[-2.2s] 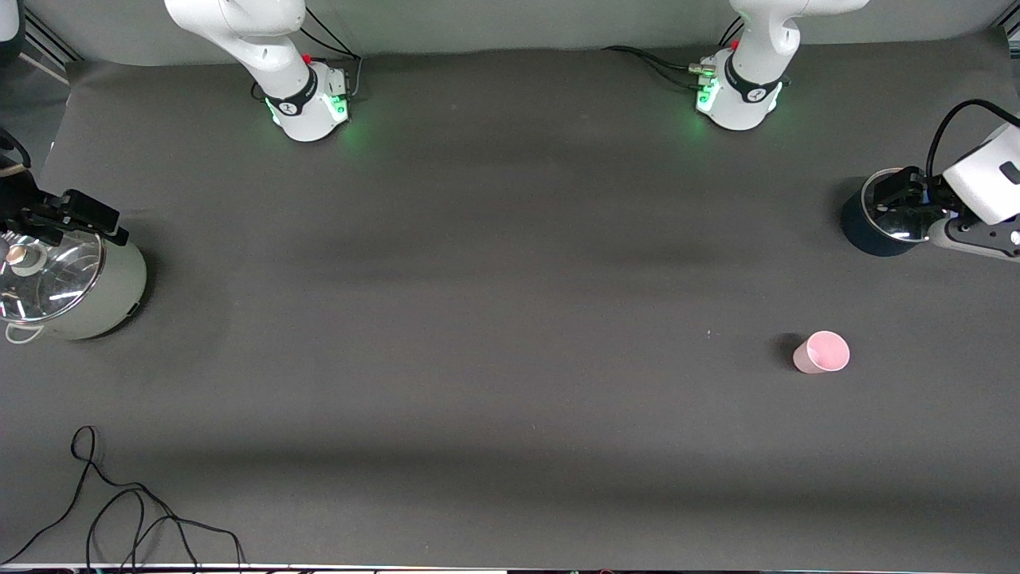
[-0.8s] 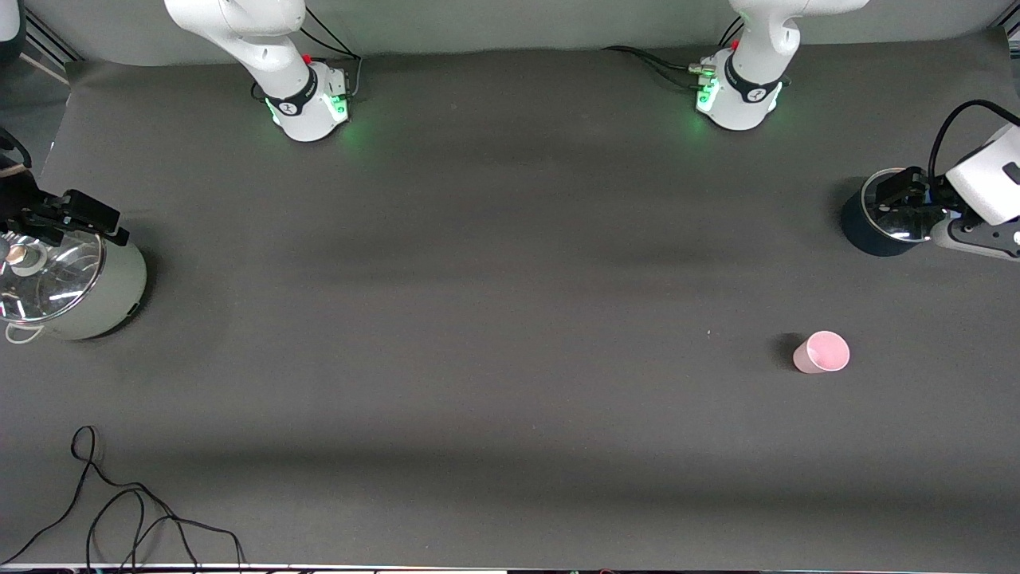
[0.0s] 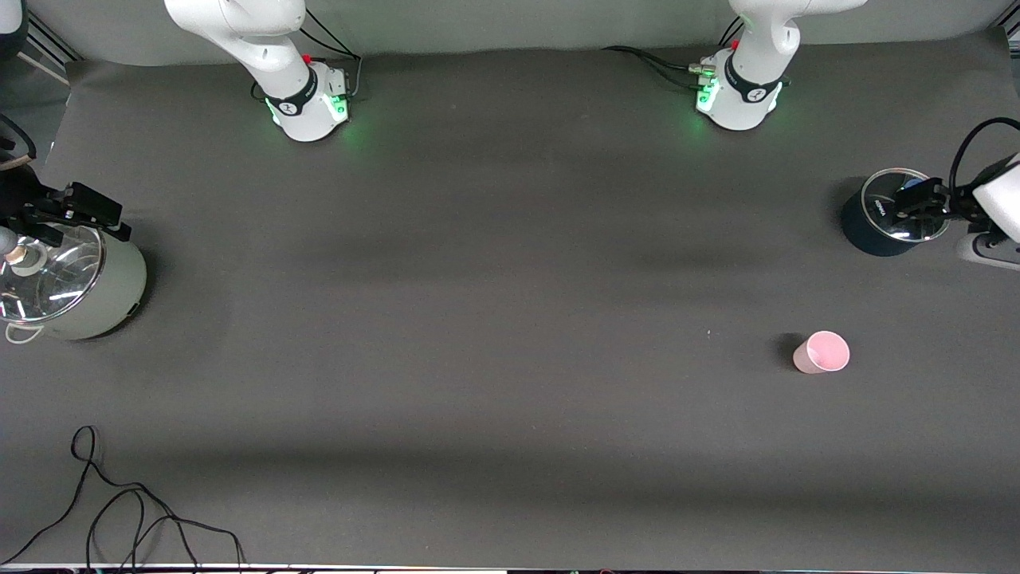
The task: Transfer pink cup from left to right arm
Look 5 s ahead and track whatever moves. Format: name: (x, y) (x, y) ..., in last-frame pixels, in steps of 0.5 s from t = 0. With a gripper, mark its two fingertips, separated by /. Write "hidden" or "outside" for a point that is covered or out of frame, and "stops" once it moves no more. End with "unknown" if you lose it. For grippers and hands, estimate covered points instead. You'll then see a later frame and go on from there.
pink cup: (822, 352) (822, 352) (822, 352) (822, 352) (822, 352) (809, 349) (798, 349) (792, 352) (785, 355) (731, 379) (647, 413)
robot's left gripper: (897, 221)/(967, 234) (942, 257)/(1000, 291) (939, 287)/(983, 330) (899, 305)/(925, 349) (855, 319)/(872, 360) (818, 320)/(830, 360) (794, 323)/(805, 363) (779, 334)/(790, 374) (766, 345)/(773, 375) (705, 366)/(710, 401) (614, 399)/(625, 436)
robot's right gripper: (63, 241)/(125, 236) (62, 240)/(124, 235) (57, 240)/(120, 235) (56, 240)/(120, 235) (56, 240)/(120, 235) (54, 240)/(118, 235) (54, 240)/(117, 236) (49, 240)/(113, 236) (41, 239)/(105, 236) stops

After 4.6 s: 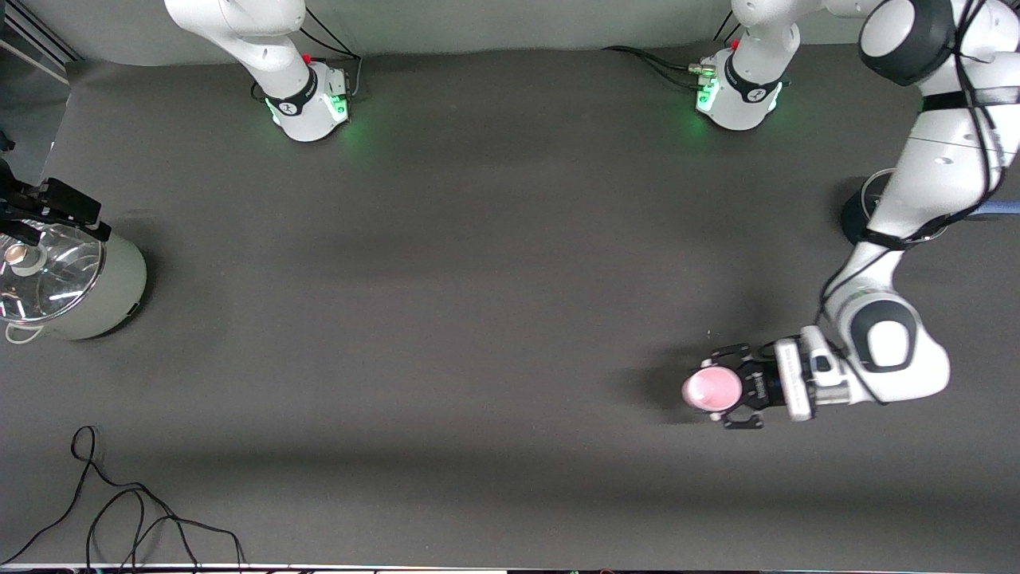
pink cup: (712, 389) (633, 417) (558, 430) (489, 384) (420, 337) (385, 311) (377, 299) (368, 288) stops
robot's left gripper: (690, 373)/(696, 409) (604, 402)/(616, 440) (521, 414)/(544, 455) (429, 364)/(456, 408) (383, 312)/(408, 350) (359, 286)/(385, 319) (353, 277)/(379, 308) stops
robot's right gripper: (41, 240)/(106, 236) (39, 240)/(104, 236) (37, 240)/(102, 235) (40, 240)/(104, 235) (40, 240)/(105, 235) (57, 241)/(121, 234) (79, 259)/(140, 248) (147, 301)/(206, 284) (205, 311)/(265, 297) (222, 306)/(280, 292) (274, 296)/(329, 277)

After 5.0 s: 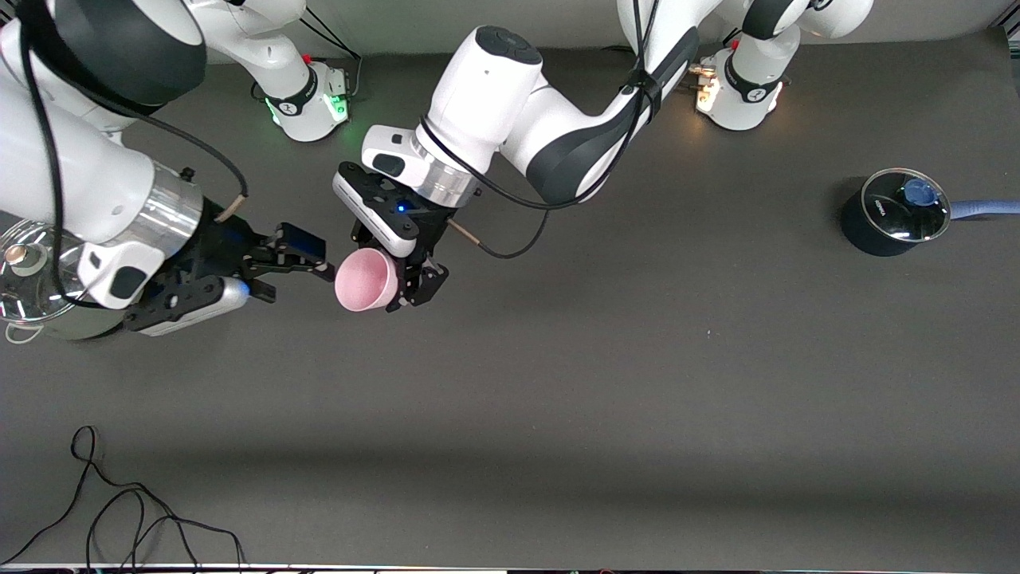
pink cup: (368, 281) (363, 279) (359, 277) (357, 278) (328, 293) (267, 322) (191, 350) (103, 359) (115, 364) (162, 353) (168, 367)
robot's left gripper: (358, 277)/(387, 309) (351, 276)/(380, 309) (348, 274)/(376, 307) (346, 273)/(374, 306) (348, 270)/(389, 316) (425, 297)/(473, 348) (562, 272)/(615, 324) (730, 273)/(792, 314) (809, 252)/(880, 279) (810, 255)/(879, 279) (830, 258)/(900, 276)
robot's right gripper: (278, 295)/(333, 276) (293, 293)/(348, 273) (318, 301)/(353, 288) (344, 290)/(349, 288) (334, 298)/(338, 297) (272, 326)/(275, 326) (181, 354)/(185, 353) (70, 354)/(74, 355) (96, 367)/(100, 368) (146, 350)/(149, 350) (153, 364)/(156, 365)

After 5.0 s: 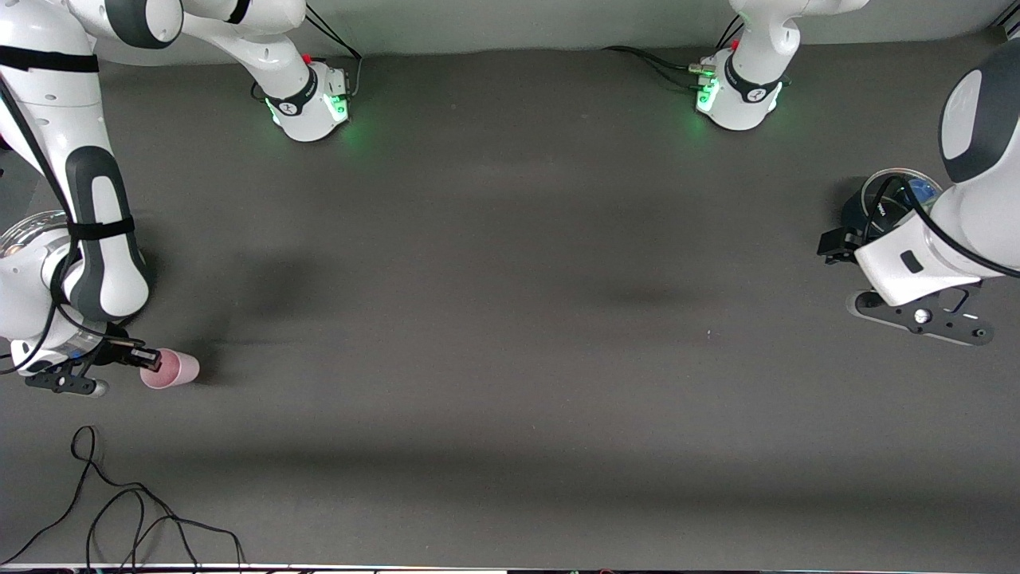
robot's left gripper: (831, 258)/(901, 275) (822, 246)/(887, 253) (825, 244)/(890, 250) (803, 245)/(865, 249) (691, 208)/(733, 217) (662, 180)/(692, 196) (685, 196)/(721, 209) (767, 219)/(822, 231) (854, 229)/(923, 242) (851, 227)/(921, 239) (828, 232)/(896, 247)
robot's right gripper: (153, 366)/(156, 367) (156, 382)/(159, 382) (150, 384)/(165, 387) (118, 378)/(155, 382) (46, 335)/(91, 334) (43, 284)/(97, 284) (60, 273)/(117, 273) (70, 256)/(129, 254) (74, 259)/(132, 257) (53, 260)/(112, 263) (56, 260)/(115, 263)

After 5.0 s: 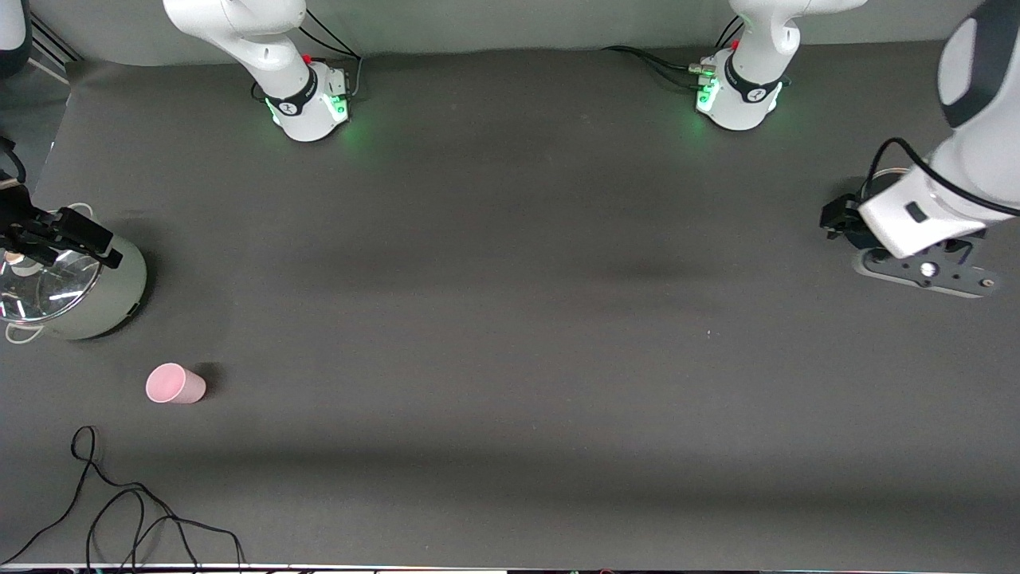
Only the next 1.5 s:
robot's left gripper: (831, 233)/(899, 247) (828, 222)/(896, 234) (841, 208)/(908, 215) (842, 231)/(910, 239)

